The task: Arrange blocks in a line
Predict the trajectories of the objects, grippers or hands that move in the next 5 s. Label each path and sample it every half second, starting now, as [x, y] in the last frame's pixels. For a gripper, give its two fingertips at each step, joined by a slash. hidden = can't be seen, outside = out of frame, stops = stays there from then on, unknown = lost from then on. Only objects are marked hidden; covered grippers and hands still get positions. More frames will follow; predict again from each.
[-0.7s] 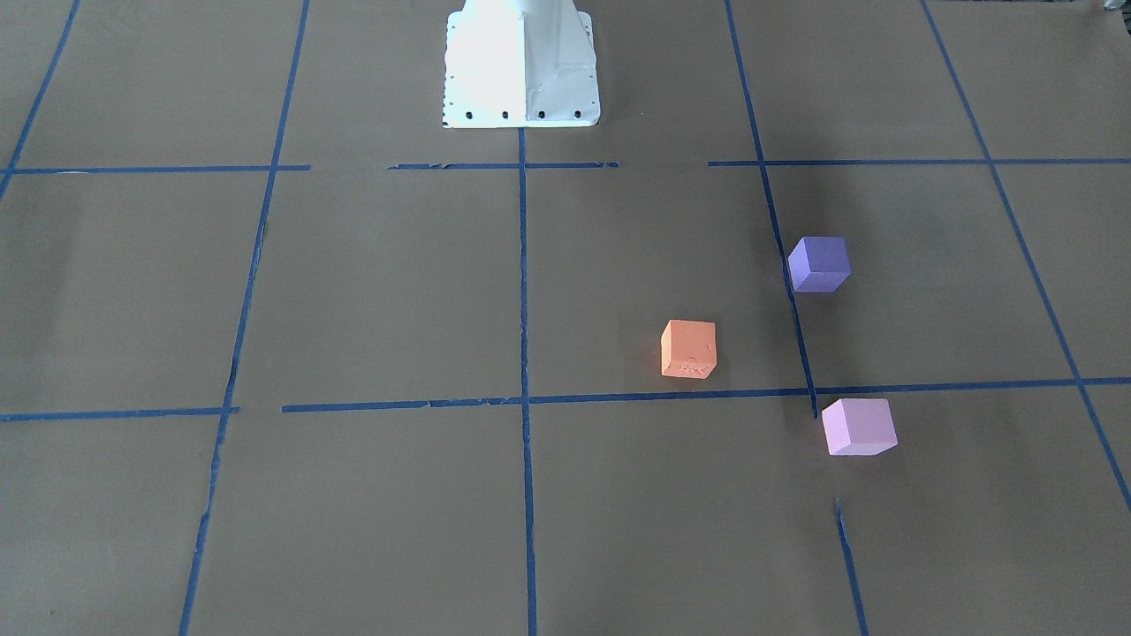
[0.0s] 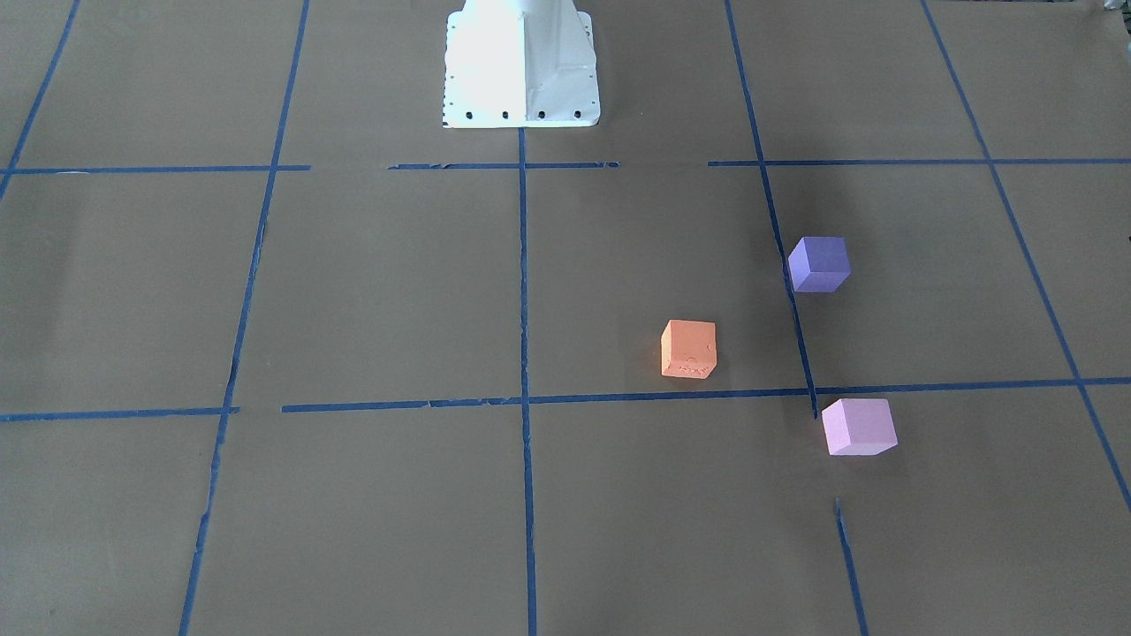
orange block: [689, 348] [689, 348] [689, 348] [689, 348] [689, 348] [690, 349] [692, 351] [699, 354] [729, 362] [806, 360] [851, 361]
robot's left gripper: outside/[1129, 245] [1082, 322]/[1009, 296] [948, 363]/[873, 335] [828, 363]/[762, 345] [744, 342]/[683, 328] [734, 343]/[672, 330] [731, 355]/[671, 347] [727, 354]/[668, 347] [737, 364]/[699, 359] [840, 359]/[799, 354] [864, 362]/[824, 361]

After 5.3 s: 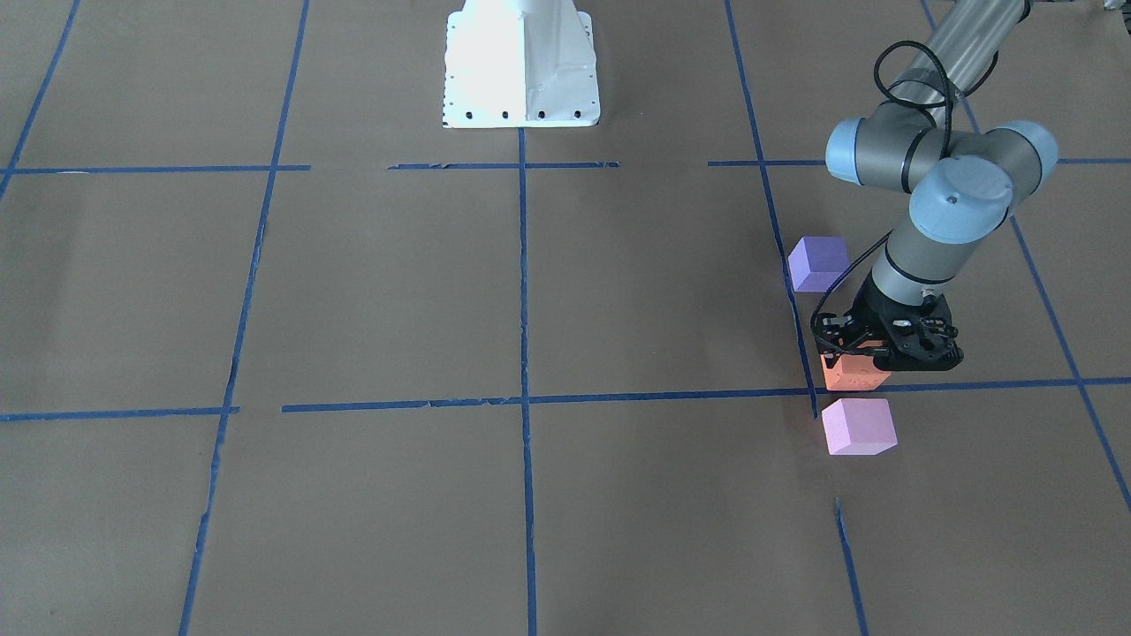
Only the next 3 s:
robot's left gripper: [866, 364]/[827, 364] [866, 362]/[827, 362] [879, 358]/[818, 358] [878, 348]/[814, 347] [985, 344]/[908, 337] outside/[1114, 302] outside

